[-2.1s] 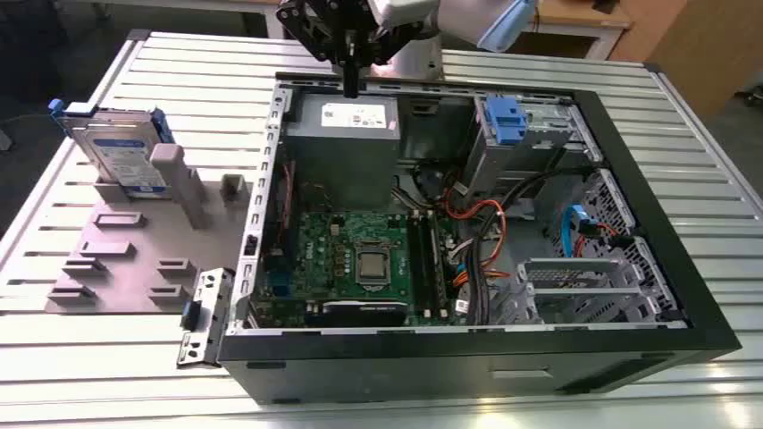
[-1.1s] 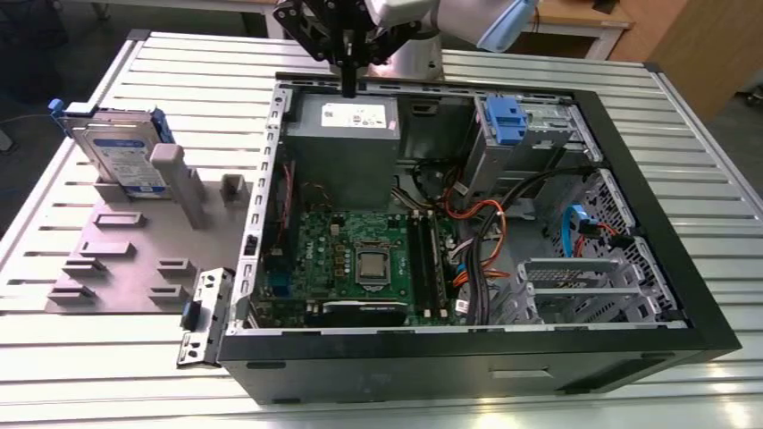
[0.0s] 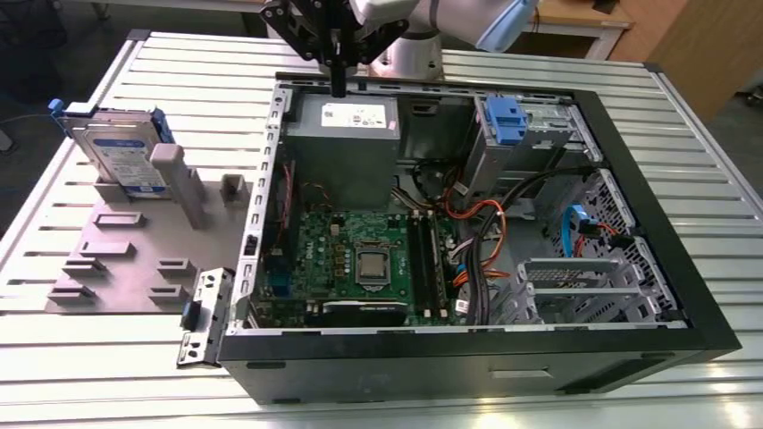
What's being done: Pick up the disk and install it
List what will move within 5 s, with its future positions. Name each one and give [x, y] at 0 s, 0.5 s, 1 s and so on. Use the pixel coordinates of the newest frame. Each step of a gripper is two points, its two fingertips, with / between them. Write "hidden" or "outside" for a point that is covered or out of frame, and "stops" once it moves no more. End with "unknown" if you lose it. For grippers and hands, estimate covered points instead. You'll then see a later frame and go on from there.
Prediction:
gripper: [342, 98]/[342, 98] [335, 97]/[334, 97] [328, 97]/[327, 97] [320, 97]/[319, 97] [310, 97]/[309, 97] [302, 97]/[301, 97] [294, 97]/[293, 97] [289, 97]/[288, 97] stops

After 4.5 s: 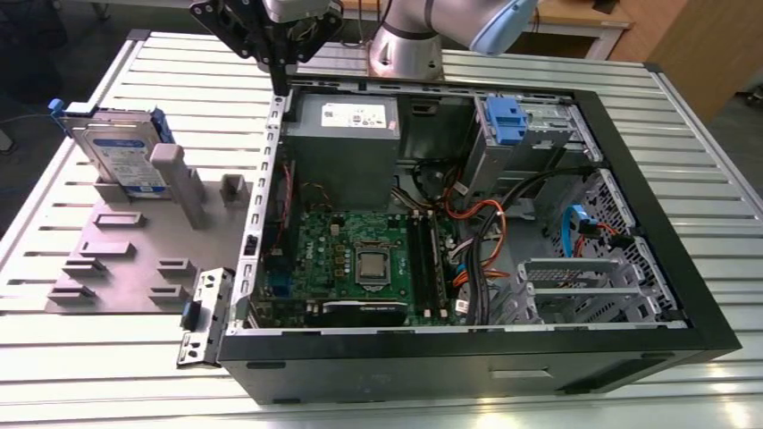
gripper: [288, 97]/[287, 97] [286, 97]/[286, 97] [280, 97]/[280, 97] [273, 97]/[272, 97] [262, 97]/[262, 96] [250, 96]/[249, 96] [241, 96]/[241, 96] stops

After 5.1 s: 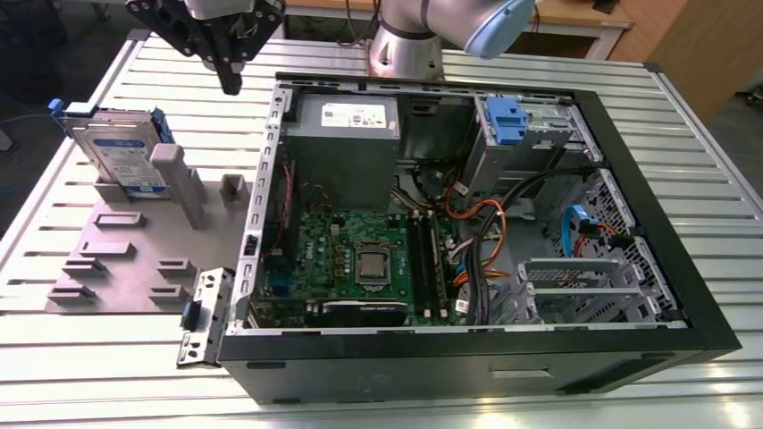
gripper: [239, 96]/[238, 96] [231, 96]/[231, 96] [221, 96]/[221, 96] [211, 96]/[211, 96] [207, 96]/[206, 96] [200, 96]/[199, 96] [200, 96]/[199, 96] [198, 96]/[197, 96] [187, 96]/[186, 96] [175, 96]/[175, 96] [167, 97]/[166, 97]

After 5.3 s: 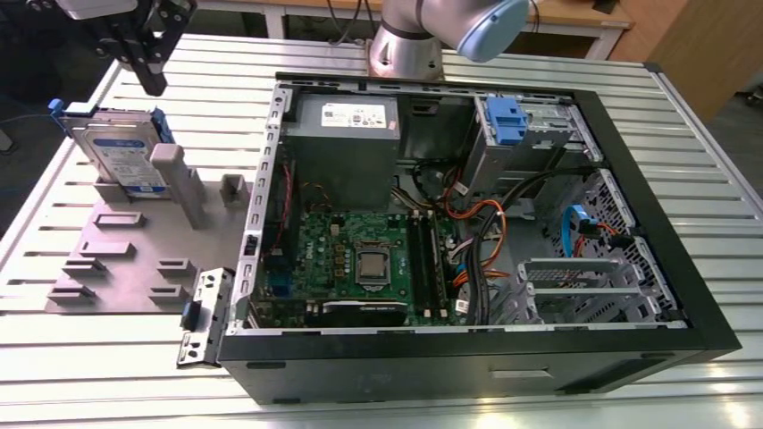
gripper: [164, 99]/[163, 99] [157, 102]/[156, 102] [144, 105]/[143, 105] [132, 108]/[131, 108] [126, 111]/[126, 111] [125, 110]/[124, 110] [120, 111]/[120, 111] [115, 114]/[114, 114] [112, 117]/[111, 117] stops

